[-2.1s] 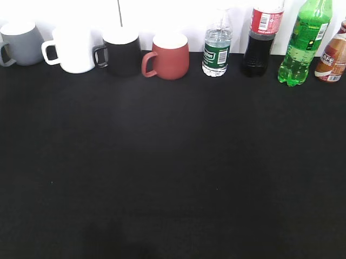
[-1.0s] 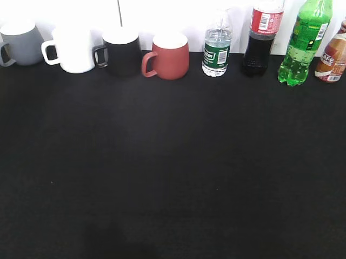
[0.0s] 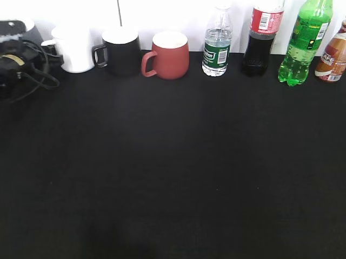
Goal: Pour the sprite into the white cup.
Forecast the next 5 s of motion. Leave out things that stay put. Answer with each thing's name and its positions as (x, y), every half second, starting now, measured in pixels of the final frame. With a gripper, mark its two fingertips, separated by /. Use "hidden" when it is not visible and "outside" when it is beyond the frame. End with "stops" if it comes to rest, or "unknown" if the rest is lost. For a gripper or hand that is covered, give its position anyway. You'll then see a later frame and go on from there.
white mug: (71, 49) (73, 48) (65, 27) (106, 68) (119, 76) (122, 77) (122, 77) (123, 79) (133, 99) (139, 116) (139, 117)
green Sprite bottle: (305, 40) (305, 40) (305, 40) (305, 40) (305, 40) (306, 40) (308, 40) (320, 41) (250, 49) (207, 58) (207, 59)
robot's left gripper: (38, 52)/(55, 51) (54, 46)/(58, 47) (39, 17)/(42, 17) (75, 45)/(79, 46) (96, 54)/(99, 55) (97, 51)/(100, 53) (97, 51)/(100, 52) (98, 53)/(101, 54) (116, 77)/(119, 78) (121, 86)/(124, 87) (120, 88)/(123, 90)
robot's right gripper: outside outside outside outside (320, 60)/outside (291, 58)/(321, 59) (285, 54)/(307, 55) (294, 59)/(313, 57) (231, 83)/(248, 66) (234, 63)/(240, 40) (239, 57)/(242, 34)

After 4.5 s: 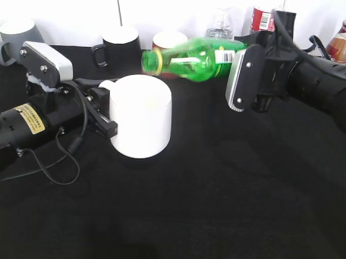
white mug: (139, 116) (139, 117) (139, 119) (127, 111) (102, 92) (76, 73) (62, 59) (66, 50) (72, 49) stops
green Sprite bottle: (207, 58) (207, 59) (208, 60) (214, 54) (228, 39) (242, 25) (252, 16) (259, 15) (270, 15) (304, 28) (309, 37)
robot's left gripper: (121, 86)/(124, 87) (120, 88)/(123, 90) (120, 89)/(123, 91) (120, 90)/(123, 92) (121, 91)/(123, 92) (103, 65)/(106, 66) outside (41, 41)/(43, 41) (46, 42)/(57, 42) (41, 29)/(56, 30) (69, 31)/(84, 33)
robot's right gripper: (234, 63)/(240, 40) (239, 57)/(242, 34) (240, 53)/(241, 30) (240, 49)/(241, 27) (241, 46)/(242, 23) (229, 38)/(247, 22) (229, 28)/(249, 18) (240, 24)/(260, 17) (244, 23)/(265, 17) (320, 38)/(339, 40) (288, 50)/(306, 50)

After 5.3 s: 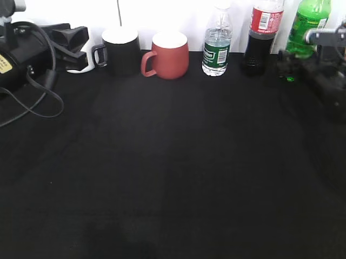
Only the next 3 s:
robot's left gripper: (69, 31)/(84, 33) (20, 63)/(40, 65) outside stops
robot's right gripper: (284, 57)/(312, 57) outside outside stops

